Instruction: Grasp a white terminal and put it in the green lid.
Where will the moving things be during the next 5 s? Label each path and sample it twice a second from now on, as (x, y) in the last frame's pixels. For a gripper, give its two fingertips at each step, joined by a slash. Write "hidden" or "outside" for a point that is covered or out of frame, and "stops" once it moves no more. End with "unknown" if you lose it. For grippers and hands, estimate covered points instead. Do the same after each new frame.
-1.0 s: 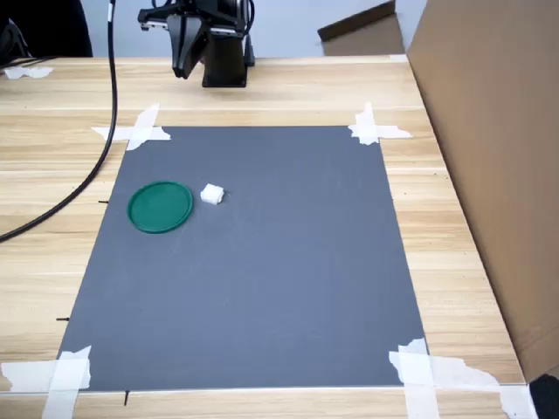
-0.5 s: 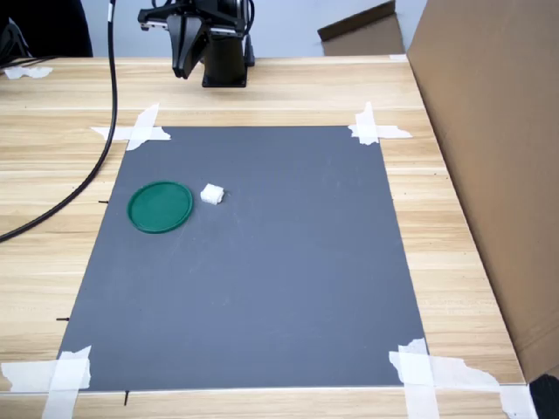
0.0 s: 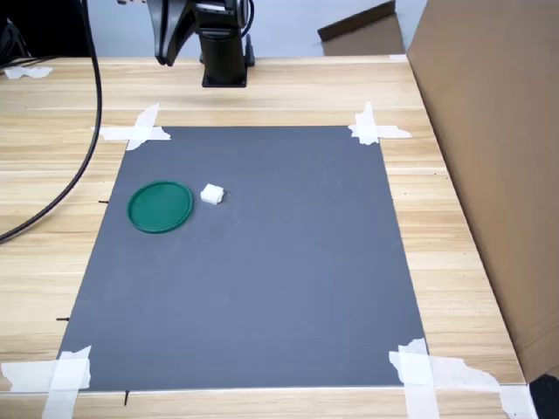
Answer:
gripper: (165, 63)/(165, 63) (140, 83)/(140, 83) (210, 98)/(210, 98) (209, 118)/(190, 129) (210, 121)/(166, 142) (226, 131)/(184, 159) (221, 150)/(191, 184) (217, 156)/(189, 188) (220, 153)/(197, 188) (217, 172)/(197, 208) (223, 177)/(206, 214)

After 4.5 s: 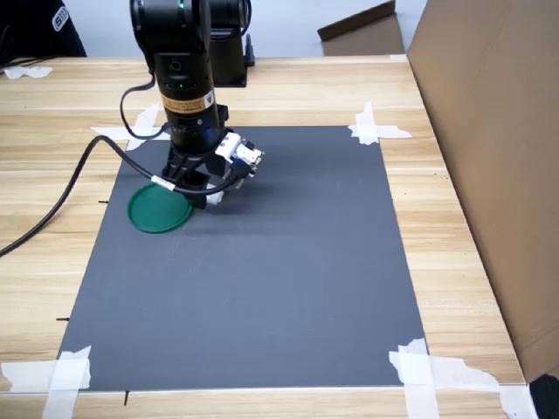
white terminal: (212, 194) (212, 194) (212, 194) (213, 193) (217, 177) (173, 162) (159, 172) (156, 188) (154, 201) stops
gripper: (217, 172)/(197, 208) (223, 177)/(206, 214) (225, 179)/(203, 214) (221, 184)/(205, 208) (217, 182)/(206, 196) (192, 157)/(173, 171) (163, 171)/(145, 183) (162, 188)/(145, 201) (174, 183)/(130, 213) (171, 191)/(138, 205) (132, 143)/(132, 143)

